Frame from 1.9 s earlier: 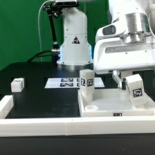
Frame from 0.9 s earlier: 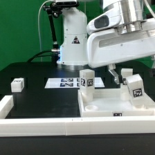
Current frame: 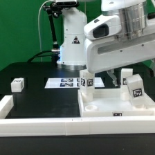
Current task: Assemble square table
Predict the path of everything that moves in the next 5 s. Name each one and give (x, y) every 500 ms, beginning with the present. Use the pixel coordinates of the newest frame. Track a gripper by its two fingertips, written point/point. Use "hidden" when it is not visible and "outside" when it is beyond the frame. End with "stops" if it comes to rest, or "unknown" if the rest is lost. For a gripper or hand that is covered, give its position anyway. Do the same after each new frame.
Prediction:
white table leg with tags: (136, 91) (136, 91) (138, 91) (138, 91) (139, 91) (140, 91) stops
gripper: (121, 84)/(148, 77) (122, 90)/(150, 84) (131, 88)/(143, 86) (131, 88)/(143, 86) (133, 86)/(145, 86) (137, 85)/(146, 88) (131, 84)/(151, 89) (126, 85)/(154, 87) (125, 87)/(154, 85) (129, 88)/(154, 83) (132, 88)/(150, 84)

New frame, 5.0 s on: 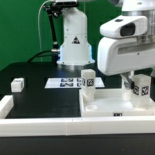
gripper: (132, 88)/(150, 84) (136, 87)/(146, 85) (135, 86)/(148, 86) (136, 86)/(148, 88) (130, 85)/outside (128, 86)/outside (130, 88)/outside (131, 89)/(154, 84) (136, 88)/(148, 85) (136, 88)/(147, 86) (135, 88)/(148, 88)

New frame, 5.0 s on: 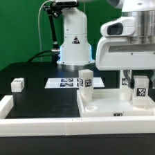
gripper: (135, 88)/(148, 88) (135, 87)/(148, 89) (130, 85)/(154, 89) (131, 87)/outside (130, 88)/outside (132, 90)/(152, 84) (131, 91)/(147, 85) (135, 89)/(143, 87) (135, 89)/(146, 87) (135, 88)/(148, 89) (135, 88)/(148, 90)

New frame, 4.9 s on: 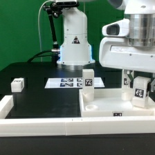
gripper: (135, 88)/(148, 90) (132, 86)/outside (131, 88)/outside (135, 89)/outside (136, 91)/(151, 84) (139, 89)/(147, 86) (137, 89)/(148, 87) (135, 88)/(148, 88) (134, 87)/(147, 89) (130, 86)/outside (131, 88)/outside

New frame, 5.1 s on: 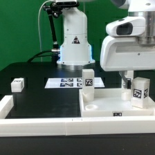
gripper: (131, 88)/outside (132, 90)/(154, 85) (133, 91)/(151, 85) (138, 90)/(146, 87) (135, 90)/(146, 88) (135, 90)/(149, 90) (136, 89)/(148, 91) (135, 88)/(149, 92) (132, 87)/outside (131, 89)/outside (132, 91)/outside

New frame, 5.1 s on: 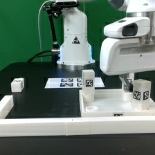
gripper: (132, 91)/outside (137, 91)/(151, 89) (137, 90)/(149, 89) (134, 90)/(147, 91) (134, 90)/(146, 92) (130, 89)/(153, 93) (132, 90)/outside (130, 92)/outside (128, 93)/(152, 89) (130, 93)/(149, 89) (134, 92)/(146, 90)

